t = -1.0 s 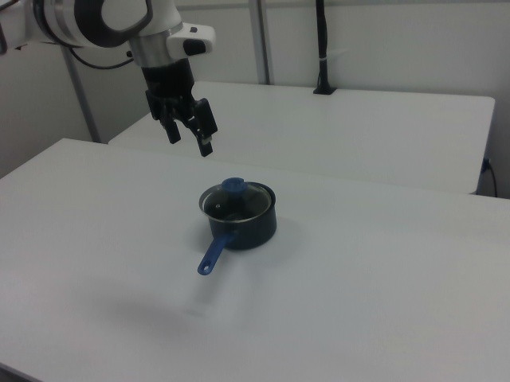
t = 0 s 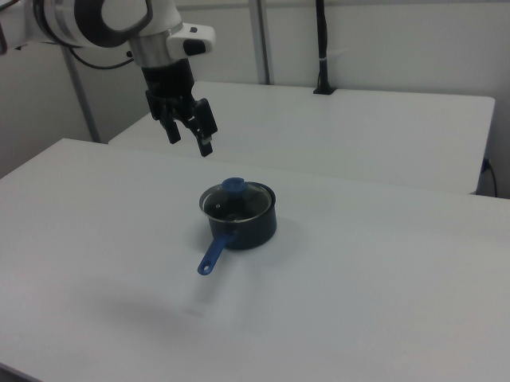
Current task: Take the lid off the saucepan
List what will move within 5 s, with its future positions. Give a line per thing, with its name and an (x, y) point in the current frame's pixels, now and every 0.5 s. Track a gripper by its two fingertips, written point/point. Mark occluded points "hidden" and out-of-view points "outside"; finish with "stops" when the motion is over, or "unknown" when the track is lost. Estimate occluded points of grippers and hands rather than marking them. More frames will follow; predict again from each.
glass lid with blue knob: (235, 201) (235, 201) (235, 201) (235, 201) (235, 201) (235, 201) (235, 200) (236, 198) (235, 200) (229, 210) (241, 252)
gripper: (207, 154)/(179, 142) (208, 156)/(179, 144) (207, 160)/(179, 149) (228, 160)/(200, 149) (248, 162)/(234, 141) (242, 187)/(231, 164) (243, 195)/(232, 174) (244, 199)/(235, 185) (245, 191)/(238, 179) (231, 188)/(217, 182) (258, 252)/(235, 247)

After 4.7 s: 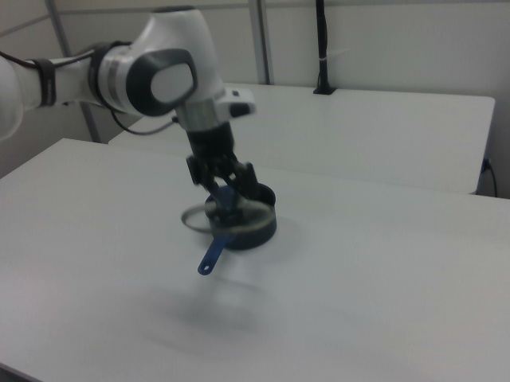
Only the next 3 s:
glass lid with blue knob: (227, 215) (252, 282) (259, 315) (252, 323) (246, 330) stops
gripper: (242, 211)/(224, 206) (268, 283)/(241, 278) (266, 326)/(241, 322) (260, 328)/(235, 322) (276, 310)/(236, 297) (289, 251)/(252, 234) (231, 177)/(208, 158)

